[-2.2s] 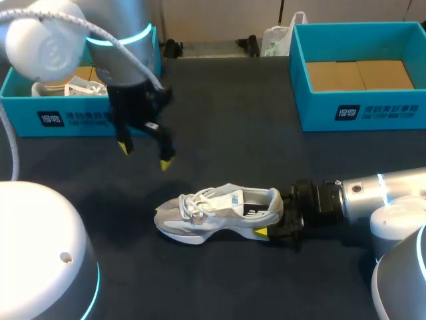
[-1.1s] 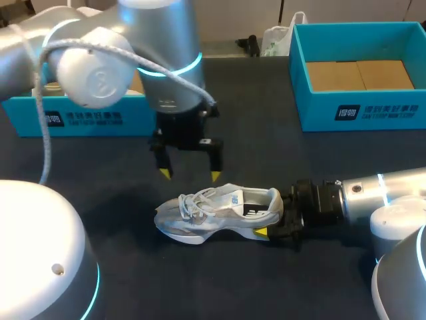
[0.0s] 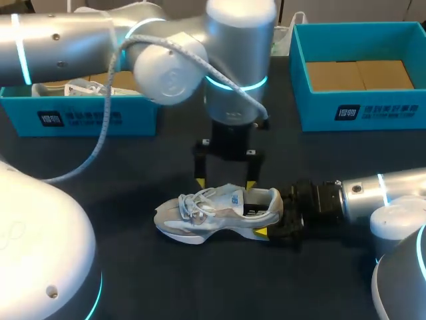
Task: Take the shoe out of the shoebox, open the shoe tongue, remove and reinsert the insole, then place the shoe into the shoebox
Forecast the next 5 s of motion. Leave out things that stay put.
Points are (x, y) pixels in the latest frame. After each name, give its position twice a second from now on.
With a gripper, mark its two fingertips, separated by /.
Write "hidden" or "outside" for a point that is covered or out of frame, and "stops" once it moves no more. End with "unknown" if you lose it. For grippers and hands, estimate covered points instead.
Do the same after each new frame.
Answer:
robot's left gripper: (206, 185)/(244, 187) (210, 194)/(247, 198) (203, 202)/(236, 207) (211, 205)/(237, 209) (215, 202)/(230, 204) (212, 197)/(214, 197) (191, 188)/(193, 188) (171, 198)/(174, 198) (152, 206)/(167, 204) (152, 183)/(168, 184) (169, 156)/(178, 161)

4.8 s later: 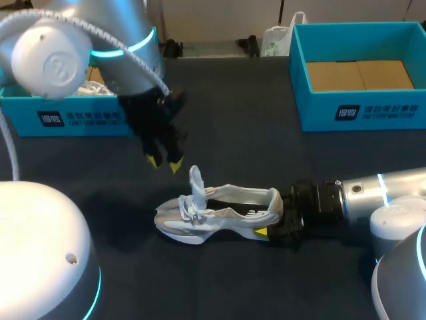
robot's left gripper: (161, 166)/(175, 170) (183, 157)/(183, 157) (198, 153)/(198, 154) (222, 164)/(222, 164) (240, 186)/(240, 186) (245, 192)/(245, 193) (251, 199)/(251, 199) (253, 207)/(253, 208) (247, 211)/(247, 211) (239, 213)/(239, 214) (231, 215)/(231, 215)

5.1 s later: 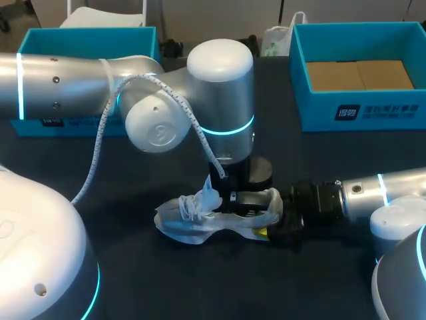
black and blue insole: (222, 217) (222, 217) (222, 217) (222, 217) (222, 216) (221, 213) (221, 208) (220, 203) (222, 204) (228, 205) (228, 205)
robot's left gripper: (231, 214)/(231, 215) (229, 214)/(229, 215) (228, 217)/(228, 218) (233, 210)/(233, 223) (234, 207)/(234, 220) (234, 206)/(234, 209) (230, 202)/(230, 205) (229, 195)/(229, 197) (238, 194)/(239, 201) (240, 187)/(241, 211) (248, 195)/(250, 211)

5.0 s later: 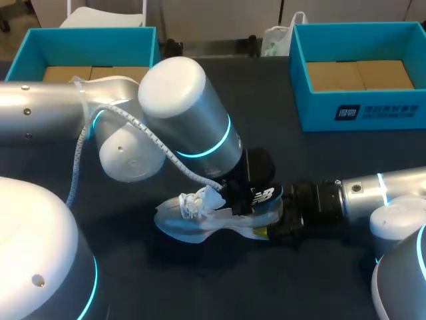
robot's left gripper: (248, 195)/(250, 211) (251, 194)/(255, 211) (249, 197)/(256, 213) (252, 197)/(258, 213) (252, 195)/(259, 211) (255, 204)/(256, 206) (260, 197)/(261, 199) (253, 190)/(263, 211) (250, 190)/(260, 210) (252, 191)/(261, 208) (255, 194)/(261, 206)

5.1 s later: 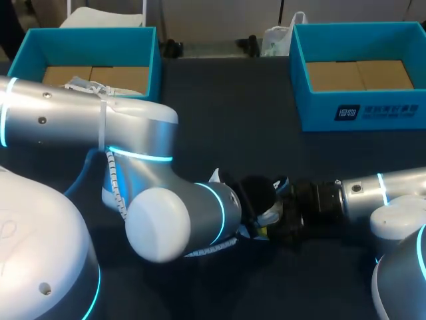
black and blue insole: (234, 203) (242, 198) (263, 185) (282, 166) (288, 140) (270, 118) (243, 93) (227, 82) (200, 84) (196, 87) (201, 90)
robot's left gripper: (256, 195)/(260, 204) (265, 194)/(266, 195) (284, 175)/(285, 176) (300, 151)/(301, 153) (301, 126)/(302, 127) (283, 96)/(284, 97) (249, 75)/(250, 76) (237, 62)/(238, 63) (202, 61)/(202, 62) (197, 65)/(196, 66) (201, 66)/(200, 67)

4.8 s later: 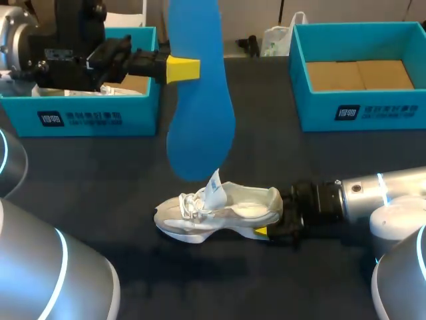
robot's right gripper: (253, 231)/(253, 205) (258, 234)/(259, 204) (269, 227)/(269, 199) (269, 217)/(269, 187) (271, 215)/(273, 186) (265, 218)/(270, 189) (260, 213)/(264, 183) (250, 202)/(251, 172) (246, 209)/(247, 180) (247, 202)/(247, 189) (247, 197)/(247, 195)

